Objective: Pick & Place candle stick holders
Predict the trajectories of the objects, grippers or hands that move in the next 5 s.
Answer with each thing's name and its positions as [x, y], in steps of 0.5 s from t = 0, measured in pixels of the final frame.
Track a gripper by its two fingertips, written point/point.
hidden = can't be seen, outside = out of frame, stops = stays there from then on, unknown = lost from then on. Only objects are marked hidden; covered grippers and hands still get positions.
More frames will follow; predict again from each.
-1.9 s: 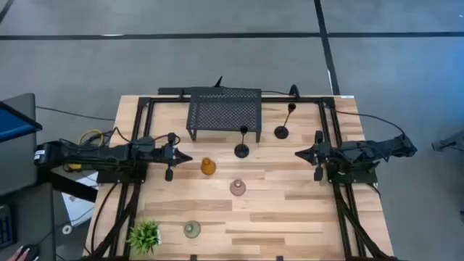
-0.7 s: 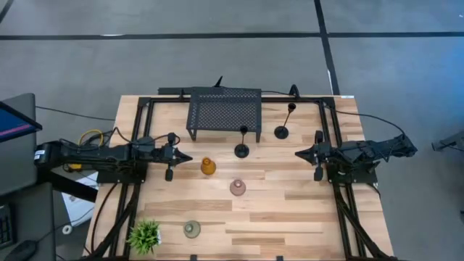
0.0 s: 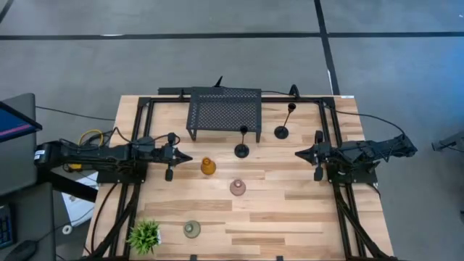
robot's left gripper: [193, 159]/[193, 159] [193, 159]/[193, 159] [193, 157]/[193, 158] [193, 157]/[193, 157] [194, 154]/[194, 154] [198, 150]/[198, 150] [214, 147]/[214, 147] [228, 143]/[228, 144] [236, 136]/[237, 144] [243, 134]/[245, 144] [244, 134]/[246, 142]

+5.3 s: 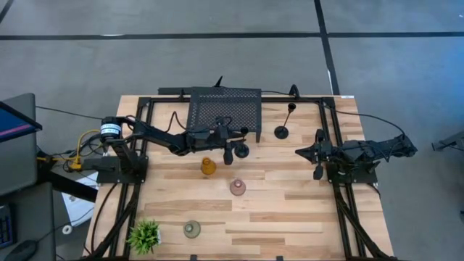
black candlestick holder: [242, 144] [242, 145] [230, 142] [222, 115] [218, 87] [220, 83] [216, 81] [202, 77] [202, 82] [202, 85] [202, 88]
robot's left gripper: [245, 136]/[246, 139] [245, 138]/[245, 139] [231, 134]/[231, 135] [212, 103]/[212, 104] [214, 76]/[215, 76] [219, 73]/[220, 74] [213, 70]/[214, 71] [200, 67]/[201, 68] [199, 69]/[201, 70] [198, 68]/[201, 70] [195, 66]/[201, 71]

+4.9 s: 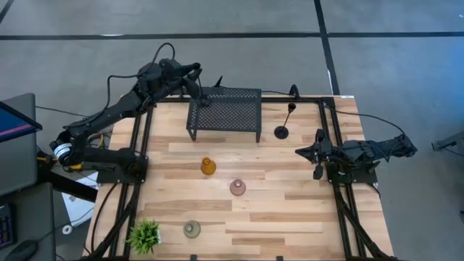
robot's left gripper: [195, 66]/[200, 70] [194, 65]/[202, 72] [192, 63]/[201, 71] [179, 59]/[187, 67] [190, 96]/[190, 98] [191, 131]/[191, 131] [193, 156]/[193, 157] [194, 170]/[194, 170] stops
robot's right gripper: [295, 151]/[295, 151] [295, 151]/[295, 151] [295, 151]/[295, 151] [295, 151]/[295, 151] [295, 151]/[295, 151] [295, 151]/[295, 151] [295, 151]/[295, 151] [295, 151]/[295, 151] [296, 146]/[296, 146] [296, 139]/[296, 139] [292, 133]/[292, 133]

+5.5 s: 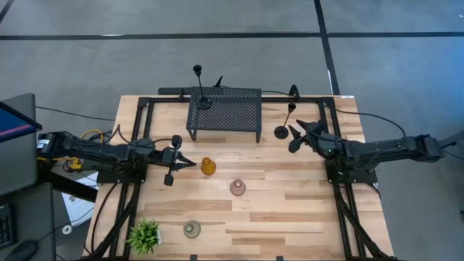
black candlestick holder: [284, 123] [284, 123] [284, 123] [284, 120] [282, 112] [272, 98] [255, 94] [248, 92] stops
robot's right gripper: [289, 125]/[295, 120] [284, 120]/[294, 114] [284, 114]/[293, 110] [287, 113]/[288, 112] [284, 103]/[285, 103] [273, 87]/[273, 87] [251, 84]/[251, 84] [246, 81]/[246, 81] [246, 82]/[246, 81] [246, 84]/[250, 78] [268, 103]/[272, 94]

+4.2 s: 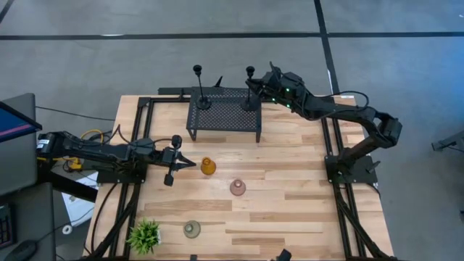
robot's left gripper: [196, 164]/[196, 165] [196, 164]/[196, 165] [196, 164]/[196, 165] [196, 165]/[196, 165] [196, 167]/[196, 167] [197, 170]/[197, 170] [198, 165]/[198, 167] [201, 160]/[202, 168] [205, 157]/[206, 168] [211, 157]/[212, 169] [211, 158]/[212, 169]
robot's right gripper: [246, 82]/[247, 81] [252, 86]/[258, 77] [276, 124]/[278, 117] [276, 152]/[276, 152] [270, 167]/[270, 167] [266, 164]/[266, 164] stops

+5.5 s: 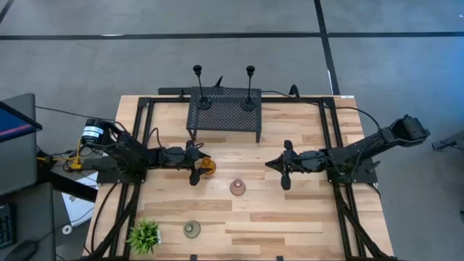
amber glass vase: [208, 166] [208, 166] [208, 166] [208, 167] [208, 169] [207, 169] [213, 167] [216, 150] [218, 130] [221, 113] [223, 114]
robot's left gripper: [211, 158]/[212, 169] [211, 159]/[212, 168] [211, 160]/[212, 167] [211, 160]/[212, 166] [212, 159]/[213, 166] [212, 160]/[213, 166] [217, 158]/[217, 164] [230, 145]/[232, 152] [222, 105]/[226, 111] stops

